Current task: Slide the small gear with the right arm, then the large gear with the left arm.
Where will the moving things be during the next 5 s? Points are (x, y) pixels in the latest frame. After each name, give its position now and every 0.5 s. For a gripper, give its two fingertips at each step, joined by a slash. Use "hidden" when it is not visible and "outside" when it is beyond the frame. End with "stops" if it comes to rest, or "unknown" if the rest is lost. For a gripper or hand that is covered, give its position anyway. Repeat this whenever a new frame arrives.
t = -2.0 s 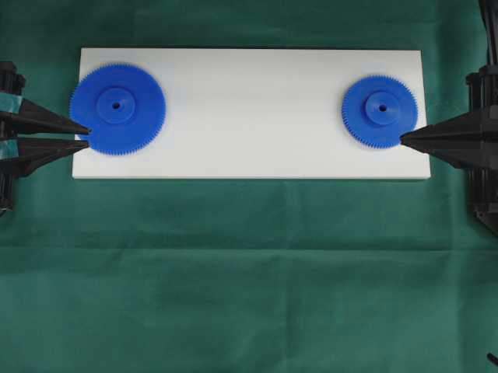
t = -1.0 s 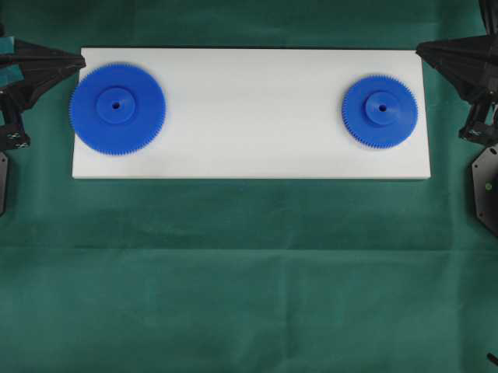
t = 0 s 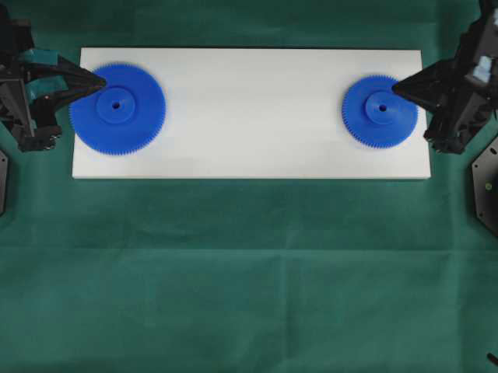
small blue gear: (380, 111) (380, 111) (380, 111) (380, 111) (375, 109) (336, 103) (241, 108) (203, 110) (196, 110) (202, 112) (210, 113)
robot's left gripper: (105, 78)/(105, 78) (106, 79)/(106, 79) (104, 81)/(104, 81) (104, 81)/(104, 81) (104, 81)/(104, 81) (103, 83)/(103, 83) (103, 86)/(103, 86) stops
robot's right gripper: (393, 102)/(405, 79) (380, 111)/(393, 92) (377, 115)/(390, 96) (378, 116)/(391, 97) (375, 116)/(388, 98) (331, 113)/(343, 95) (226, 118)/(235, 97) (191, 119)/(199, 96) (191, 119)/(199, 96) (191, 118)/(199, 96) (211, 123)/(219, 100)

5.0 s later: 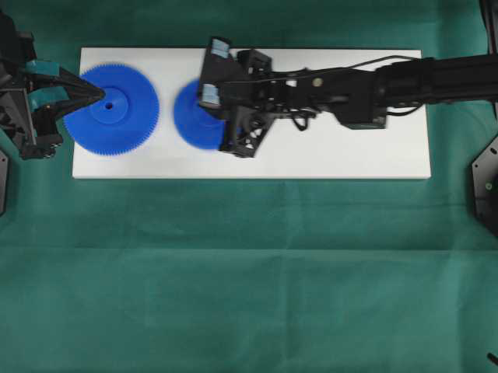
small blue gear: (211, 113) (308, 109) (357, 110) (381, 114) (389, 115) stops
robot's left gripper: (105, 90)/(105, 90) (103, 94)/(103, 94) (103, 97)/(103, 97) (103, 99)/(103, 99) (103, 100)/(103, 100) (103, 100)/(103, 100) (103, 100)/(103, 100) (108, 98)/(108, 98) (116, 98)/(116, 98) (117, 97)/(117, 97) (117, 101)/(117, 101)
robot's right gripper: (214, 123)/(222, 101) (317, 117)/(330, 99) (376, 121)/(391, 106) (393, 125)/(409, 111) (391, 120)/(406, 105) (386, 97)/(401, 79) (391, 94)/(405, 75) (390, 94)/(403, 75) (387, 101)/(400, 81) (386, 103)/(399, 83) (386, 105)/(398, 85)

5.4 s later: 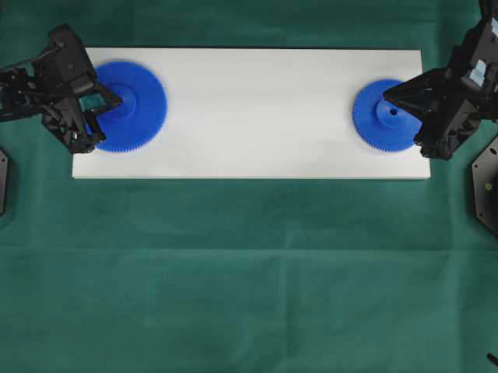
large blue gear: (120, 106) (192, 102) (248, 102) (281, 107) (314, 112) (302, 113) (279, 113) (196, 102) (131, 112) (117, 115) (114, 116)
robot's left gripper: (119, 101)/(119, 101) (164, 103)/(164, 103) (279, 105)/(279, 105) (323, 114)/(323, 114) (323, 114)/(323, 114) (322, 114)/(322, 115) (280, 116)/(280, 116) (182, 101)/(182, 101) (116, 111)/(116, 111) (111, 112)/(111, 112) (121, 95)/(121, 95)
robot's right gripper: (385, 107)/(397, 87) (385, 107)/(397, 87) (384, 108)/(396, 87) (383, 110)/(395, 90) (383, 110)/(394, 90) (383, 110)/(394, 90) (383, 111)/(394, 90) (382, 115)/(393, 94) stops

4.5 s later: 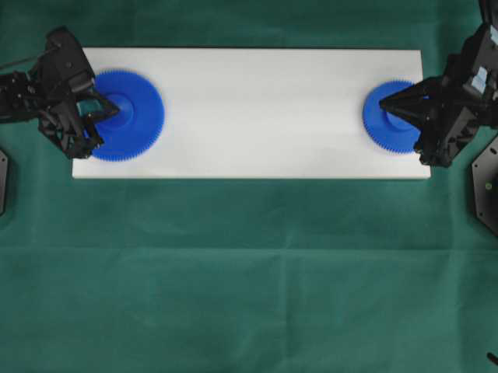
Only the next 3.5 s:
robot's left gripper: (111, 112)/(111, 112) (121, 95)/(121, 95) (125, 81)/(125, 81) (124, 80)/(124, 80) (127, 96)/(127, 96) (131, 128)/(131, 128) (134, 148)/(134, 148) (122, 146)/(122, 146)
robot's right gripper: (381, 116)/(392, 96) (381, 117)/(392, 96) (381, 118)/(391, 98) (381, 119)/(392, 98) (379, 119)/(390, 98) (375, 136)/(383, 114) (376, 147)/(381, 124) (385, 148)/(390, 124)

